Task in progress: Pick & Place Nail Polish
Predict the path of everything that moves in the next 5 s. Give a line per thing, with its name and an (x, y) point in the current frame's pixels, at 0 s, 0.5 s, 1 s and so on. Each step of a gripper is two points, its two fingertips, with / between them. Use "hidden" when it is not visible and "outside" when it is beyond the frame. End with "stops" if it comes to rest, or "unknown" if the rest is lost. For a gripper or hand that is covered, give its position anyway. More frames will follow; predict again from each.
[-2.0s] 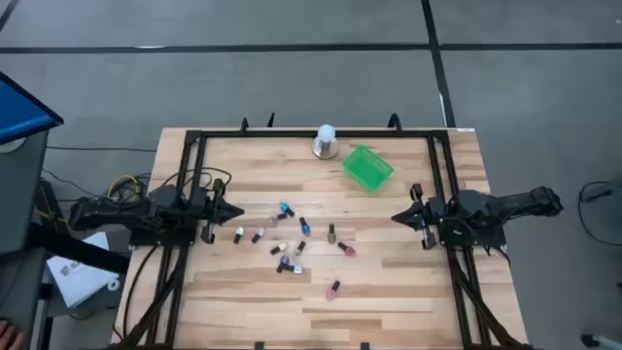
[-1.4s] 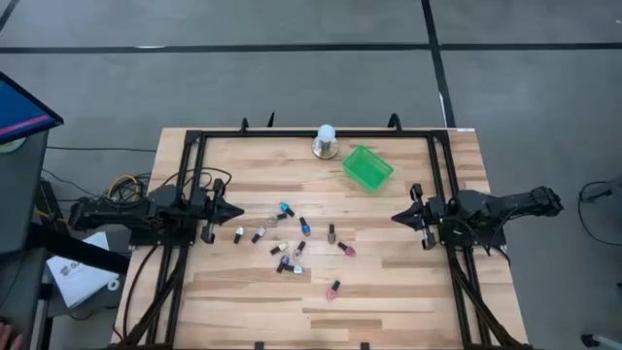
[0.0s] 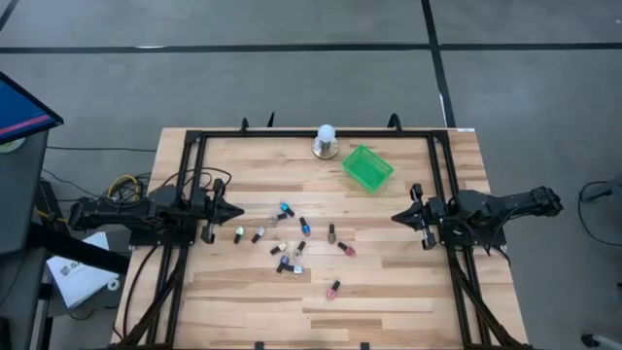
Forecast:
cream nail polish bottle: (239, 234) (239, 234) (239, 234) (239, 234) (239, 234) hidden hidden hidden hidden (253, 218) (277, 201)
robot's left gripper: (244, 212)/(244, 212) (244, 211)/(244, 211) (237, 200)/(237, 200) (252, 209)/(252, 209) (231, 230)/(235, 231) (224, 235)/(238, 243) (227, 237)/(240, 244) (227, 237)/(239, 244) (231, 240)/(234, 241) (243, 235)/(245, 237) (275, 207)/(277, 207)

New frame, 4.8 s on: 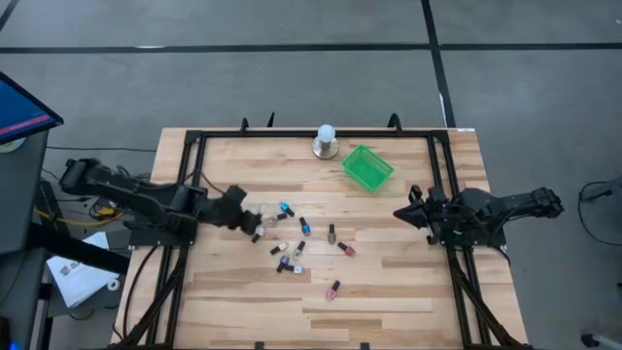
cream nail polish bottle: (261, 212) (300, 183) (334, 159) (351, 148) (354, 153) (353, 157) (359, 164) (363, 168) (366, 171) stops
robot's left gripper: (259, 220)/(261, 221) (297, 188)/(298, 189) (336, 164)/(337, 166) (350, 151)/(352, 153) (350, 156)/(352, 158) (347, 159)/(349, 161) (355, 168)/(357, 170) (363, 174)/(364, 176) stops
robot's right gripper: (394, 213)/(394, 213) (397, 209)/(397, 209) (397, 209)/(397, 209) (396, 209)/(396, 209) (395, 209)/(395, 209) (395, 209)/(395, 209) (396, 196)/(396, 196) (387, 180)/(388, 177) (368, 178)/(374, 161) (362, 174)/(368, 160) (363, 170)/(365, 166)

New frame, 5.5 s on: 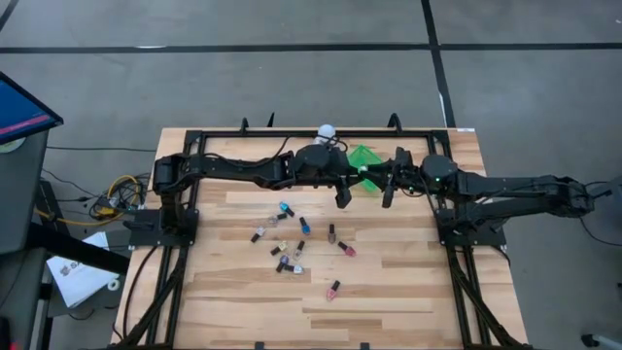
pale pink nail polish bottle: (259, 234) (259, 234) (259, 234) (259, 234) (259, 234) hidden (259, 234) (259, 234) (259, 234) (260, 225) (285, 192)
robot's left gripper: (362, 174)/(365, 179) (336, 164)/(343, 177) (286, 156)/(293, 165) (270, 168)/(277, 174) (279, 200)/(285, 211) (253, 219)/(262, 230) (247, 224)/(258, 233) (247, 230)/(257, 240) (248, 232)/(253, 237) (254, 228)/(256, 229) (285, 198)/(286, 199)
robot's right gripper: (361, 170)/(362, 167) (370, 159)/(371, 157) (367, 171)/(368, 169) (361, 175)/(364, 173) (362, 170)/(370, 160) (371, 156)/(379, 149) (369, 158)/(377, 150) (369, 159)/(377, 151) (369, 159)/(377, 151) (362, 159)/(368, 151) (341, 170)/(343, 157)

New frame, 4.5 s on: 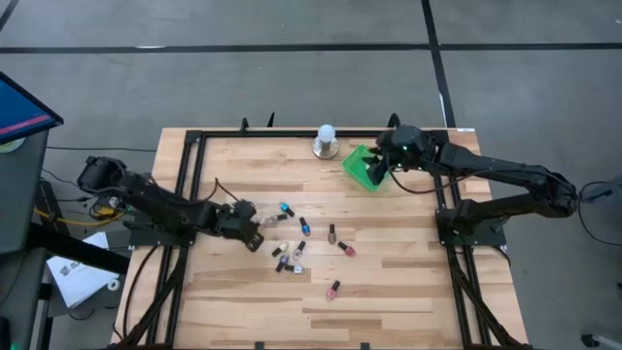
pale pink nail polish bottle: (260, 225) (285, 192) (301, 184) (316, 183) (319, 185) (321, 187) (337, 169) (355, 149) hidden hidden (365, 174)
robot's left gripper: (254, 228)/(256, 229) (285, 198)/(286, 199) (292, 188)/(292, 189) (314, 190)/(314, 192) (318, 191)/(318, 193) (318, 192)/(318, 194) (319, 188)/(317, 193) (319, 190)/(317, 198) (319, 190)/(317, 198) (319, 191)/(317, 199) (281, 215)/(283, 225)
robot's right gripper: (362, 159)/(368, 151) (341, 170)/(343, 157) (340, 173)/(339, 155) (325, 185)/(319, 167) (321, 191)/(312, 175) (319, 190)/(316, 184) (329, 166)/(328, 162) (360, 157)/(361, 154) (362, 169)/(363, 166) (363, 171)/(366, 164) (362, 160)/(369, 149)

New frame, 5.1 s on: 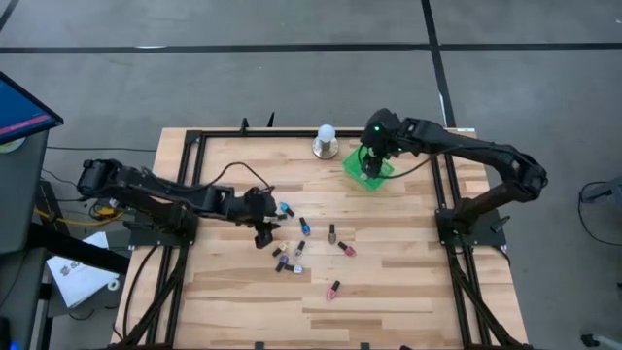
taupe nail polish bottle: (278, 218) (278, 218) (278, 218) (278, 218) (278, 212) (286, 193) (297, 195) (310, 200) (314, 200) (314, 199) (331, 181)
robot's left gripper: (277, 215)/(280, 225) (272, 210)/(277, 221) (273, 209)/(277, 220) (273, 215)/(277, 223) (275, 216)/(277, 220) (288, 188)/(288, 192) (301, 195)/(299, 200) (314, 200)/(311, 205) stops
robot's right gripper: (363, 158)/(370, 146) (364, 157)/(370, 146) (363, 157)/(369, 146) (362, 158)/(368, 147) (353, 164)/(358, 154) (321, 178)/(319, 164) (317, 188)/(312, 172) (318, 201)/(311, 184) (321, 211)/(312, 194) (317, 204)/(314, 197) (316, 197)/(314, 193)

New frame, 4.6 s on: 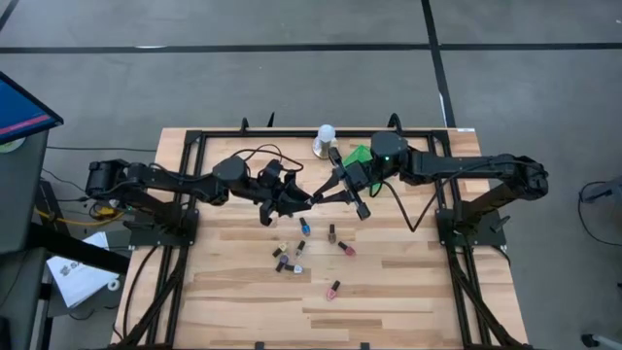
taupe nail polish bottle: (314, 199) (335, 177) (356, 154) hidden hidden hidden hidden hidden hidden hidden (373, 175)
robot's left gripper: (315, 199)/(312, 204) (316, 195)/(312, 201) (316, 201)/(313, 209) (315, 202)/(313, 209) (315, 202)/(313, 210) (297, 211)/(297, 224) (295, 201)/(293, 214) (292, 209)/(289, 221) (288, 210)/(288, 214) (294, 195)/(294, 198) (298, 149)/(298, 152)
robot's right gripper: (316, 203)/(314, 198) (317, 192)/(316, 188) (354, 150)/(355, 147) (362, 163)/(363, 161) (360, 170)/(362, 166) (358, 160)/(364, 148) (357, 164)/(362, 152) (355, 171)/(360, 159) (354, 173)/(359, 161) (343, 175)/(347, 162) (319, 168)/(321, 154)

